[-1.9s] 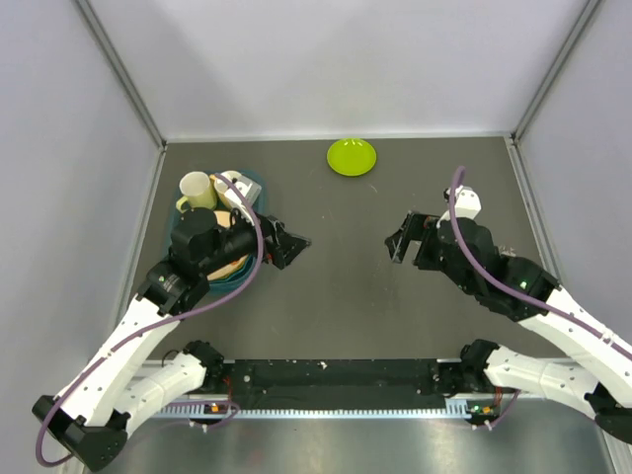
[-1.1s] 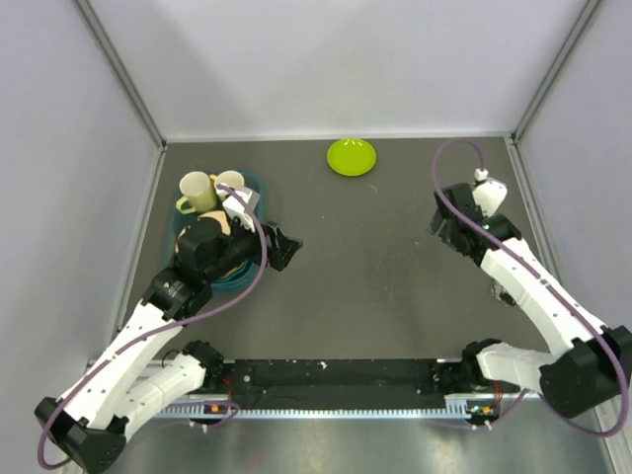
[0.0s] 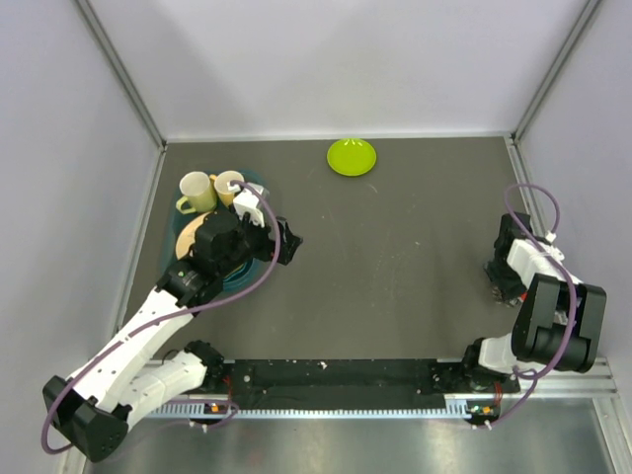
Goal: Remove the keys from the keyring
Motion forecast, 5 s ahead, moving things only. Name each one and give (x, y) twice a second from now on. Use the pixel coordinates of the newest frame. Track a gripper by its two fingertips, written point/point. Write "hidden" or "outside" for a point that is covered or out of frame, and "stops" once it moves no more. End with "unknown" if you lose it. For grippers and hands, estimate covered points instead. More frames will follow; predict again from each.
metal key holder with red handle and tagged keys: (511, 277) (508, 275) (438, 247) (373, 248) (346, 250) (342, 251) (343, 250) (341, 248) (347, 244) (359, 238) (360, 239)
robot's left gripper: (271, 229)/(300, 239) (270, 227)/(299, 237) (269, 230)/(296, 236) (267, 240)/(291, 236) (296, 262)/(317, 249) (310, 262)/(329, 247) (313, 254)/(332, 239) (325, 246)/(334, 240) (340, 239)/(340, 239) (350, 227)/(350, 227) (350, 227)/(350, 227)
robot's right gripper: (495, 282)/(508, 300) (493, 284)/(496, 288) (439, 265)/(444, 267) (372, 264)/(377, 264) (359, 263)/(363, 263) (355, 264)/(359, 264) (354, 264)/(359, 265) (349, 263)/(353, 263) (347, 261)/(360, 261) (375, 231)/(395, 228) (370, 236)/(376, 232)

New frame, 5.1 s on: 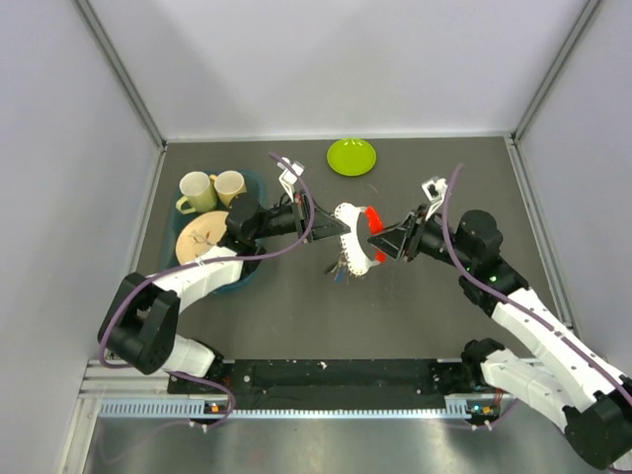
metal key holder with red handle and tagged keys: (359, 239) (371, 220) (369, 227) (366, 240) (363, 239) (356, 220) (347, 194) (343, 190) (341, 190) stops
robot's left gripper: (350, 227)/(350, 227) (329, 213)/(337, 222) (319, 193)/(330, 220) (354, 228)/(356, 254) (359, 245)/(359, 245) (359, 226)/(359, 226) (343, 197)/(343, 197) (344, 196)/(344, 196) (340, 196)/(341, 196) stops
robot's right gripper: (368, 237)/(374, 233) (382, 216)/(382, 215) (380, 225)/(380, 225) (370, 241)/(371, 240) (370, 240)/(370, 240) (376, 237)/(389, 219) (375, 251)/(386, 233) (355, 234)/(366, 218) (355, 224)/(362, 215) (352, 224)/(362, 212) (342, 222)/(350, 213)

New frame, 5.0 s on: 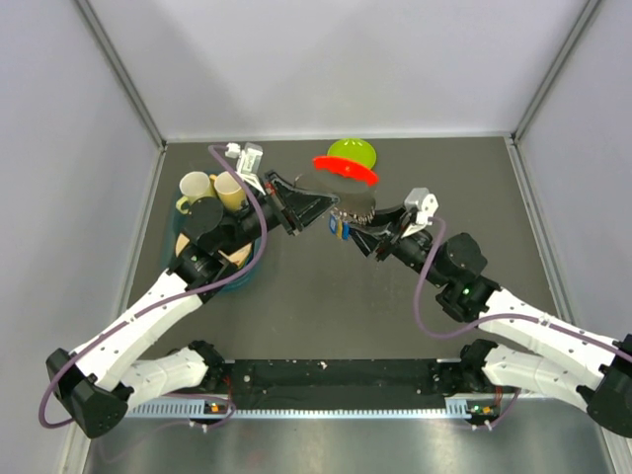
metal key holder with red handle and tagged keys: (337, 189) (335, 189) (335, 189) (335, 192) (333, 214) (369, 242) (346, 269) (344, 295) (362, 299) (347, 300) (351, 301)
robot's left gripper: (338, 195)/(339, 196) (337, 196)/(337, 196) (336, 195)/(337, 195) (335, 197)/(336, 197) (327, 218)/(332, 221) (292, 231)/(308, 235) (311, 239)/(321, 253) (325, 262)/(330, 276) (340, 289)/(339, 303) (344, 275)/(348, 297) (346, 278)/(351, 301)
robot's right gripper: (342, 222)/(350, 212) (343, 219)/(348, 211) (341, 219)/(346, 214) (350, 224)/(350, 224) (366, 230)/(366, 230) (370, 232)/(370, 232) (365, 248)/(366, 247) (367, 289)/(367, 289) (362, 294)/(362, 294) stops

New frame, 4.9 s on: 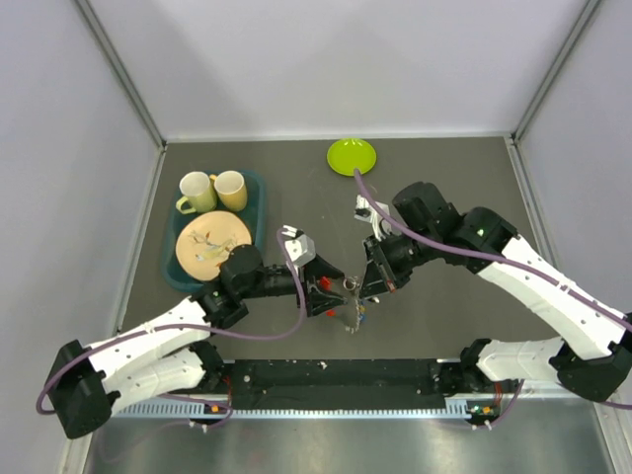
metal key holder with red handle and tagged keys: (346, 302) (367, 297) (363, 292) (363, 299) (368, 303) (368, 307) (369, 309) (371, 314) (373, 319) (377, 315) (373, 309)
robot's left gripper: (345, 277)/(350, 300) (352, 298)/(352, 298) (349, 289)/(349, 289) (348, 272)/(351, 280) (337, 256)/(341, 268) (359, 265)/(357, 280) (376, 272)/(369, 283) (379, 264)/(374, 274) (384, 251)/(380, 261) (378, 286)/(373, 295) (375, 286)/(371, 295)
robot's right gripper: (360, 296)/(360, 296) (366, 301)/(367, 301) (379, 298)/(379, 297) (380, 297)/(380, 297) (378, 297)/(378, 297) (378, 300)/(378, 299) (383, 304)/(383, 304) (382, 305)/(382, 305) (382, 305)/(382, 305) (380, 297)/(380, 296) (379, 294)/(379, 294)

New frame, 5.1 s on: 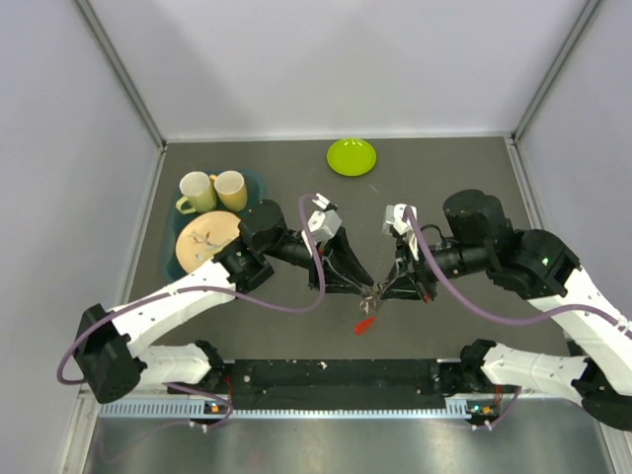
metal key holder with red handle and tagged keys: (369, 308) (372, 309) (365, 311) (372, 309) (371, 303) (368, 291) (366, 279) (365, 275) (364, 272) (365, 268) (370, 268)
robot's left gripper: (374, 285)/(370, 293) (375, 284)/(372, 293) (376, 283)/(374, 289) (375, 293)/(375, 293) (376, 284)/(376, 284) (373, 282)/(373, 282) (368, 264)/(368, 264) (366, 265)/(366, 265) (366, 254)/(366, 254) (369, 243)/(369, 243) (372, 240)/(372, 240)
robot's right gripper: (379, 294)/(379, 294) (378, 294)/(378, 294) (378, 295)/(378, 294) (376, 294)/(376, 293) (384, 291)/(384, 290) (382, 292)/(382, 292) (377, 278)/(377, 277) (375, 270)/(375, 269) (375, 262)/(375, 262) (378, 253)/(378, 253) (379, 251)/(379, 250)

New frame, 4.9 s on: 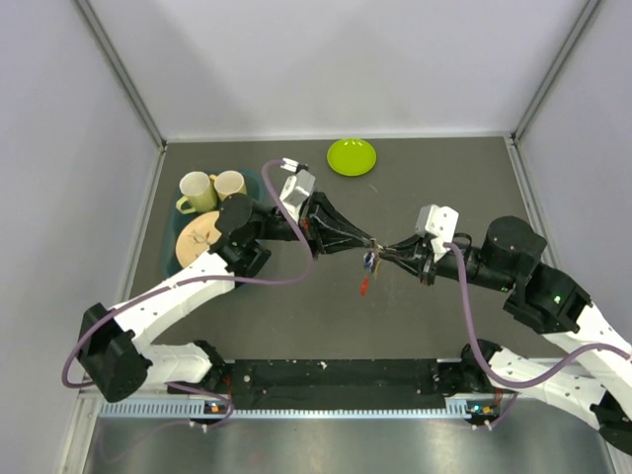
metal key holder with red handle and tagged keys: (369, 268) (372, 268) (371, 266) (371, 263) (368, 262) (367, 259) (365, 248) (364, 237) (366, 231) stops
robot's left gripper: (372, 240)/(372, 240) (372, 240)/(372, 240) (371, 242)/(371, 242) (372, 241)/(372, 241) (369, 240)/(369, 240) (367, 239)/(367, 239) (367, 236)/(367, 236) (364, 212)/(364, 212) (365, 205)/(365, 205) (364, 201)/(364, 201) (360, 197)/(360, 197)
robot's right gripper: (380, 250)/(380, 250) (379, 245)/(379, 245) (374, 236)/(374, 236) (371, 233)/(371, 232) (372, 231)/(372, 230) (373, 230)/(374, 230) (373, 229)/(374, 229) (368, 201)/(368, 200) (368, 192)/(368, 192) (366, 195)/(367, 194) (364, 199)/(364, 198)

